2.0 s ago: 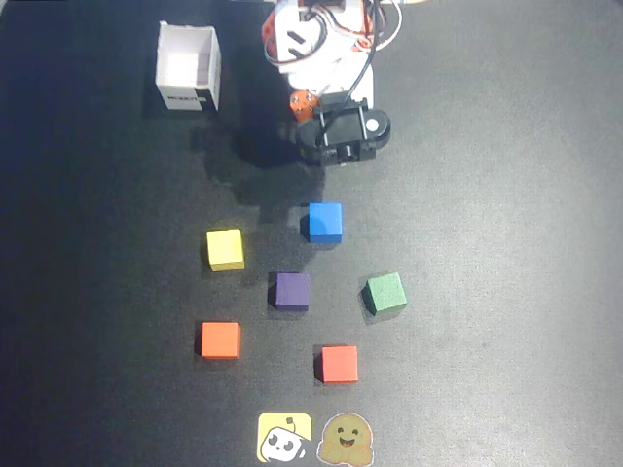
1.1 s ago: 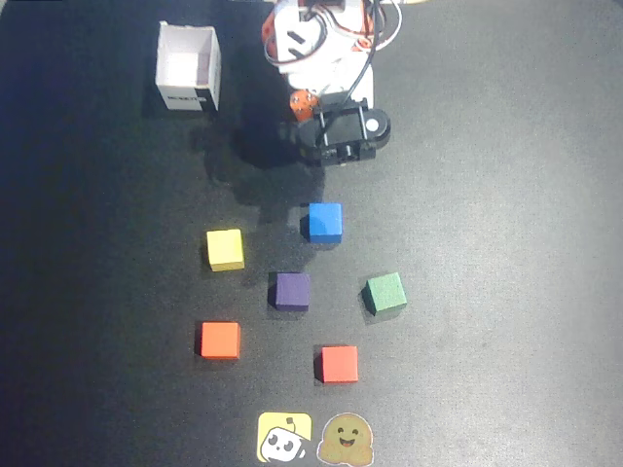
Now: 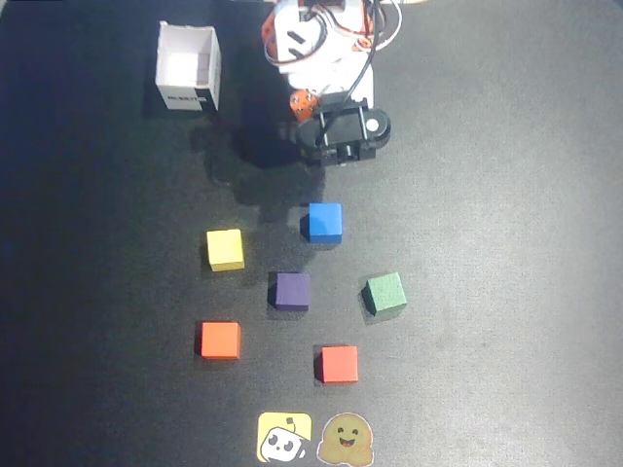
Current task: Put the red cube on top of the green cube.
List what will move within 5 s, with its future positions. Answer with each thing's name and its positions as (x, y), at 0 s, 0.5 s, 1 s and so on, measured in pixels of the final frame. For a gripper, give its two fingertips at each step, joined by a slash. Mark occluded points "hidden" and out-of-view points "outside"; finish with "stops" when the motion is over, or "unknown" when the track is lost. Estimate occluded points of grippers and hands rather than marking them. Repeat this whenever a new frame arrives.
gripper: (337, 161)/(336, 161) (337, 161)/(336, 161) (337, 161)/(336, 161) (340, 161)/(339, 161) (340, 163)/(325, 163) (345, 171)/(319, 173) (346, 239)/(318, 240) (348, 301)/(319, 300) (353, 331)/(322, 329) (361, 359)/(321, 356) (372, 368)/(333, 365)

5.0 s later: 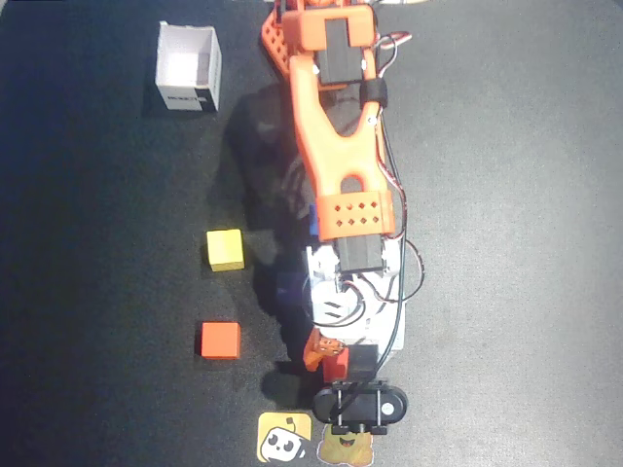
red cube: (340, 364) (344, 364) (344, 361) (343, 330) (365, 294) (380, 285) (386, 283) stops
gripper: (372, 368)/(333, 365) (370, 369)/(341, 366) (367, 363)/(346, 361) (363, 338)/(341, 338) (385, 292)/(363, 294) (402, 287)/(380, 290) (406, 287)/(385, 289) (406, 287)/(384, 289) (406, 289)/(385, 290) (406, 286)/(378, 285) (414, 289)/(384, 289)

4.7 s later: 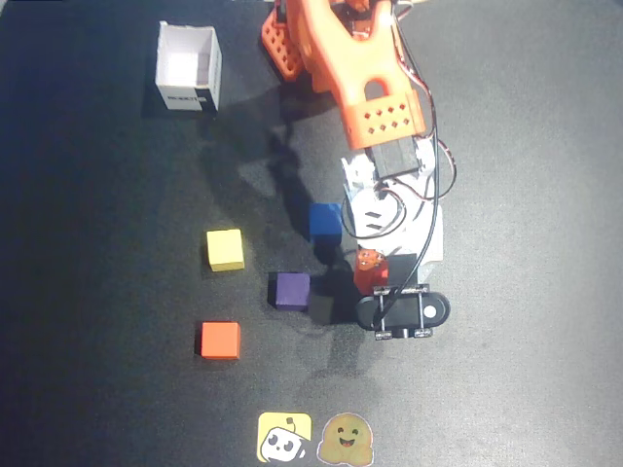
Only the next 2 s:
gripper: (410, 286)/(381, 286) (414, 288)/(385, 288) (397, 269)/(374, 269) (340, 209)/(340, 209) (326, 175)/(326, 175)

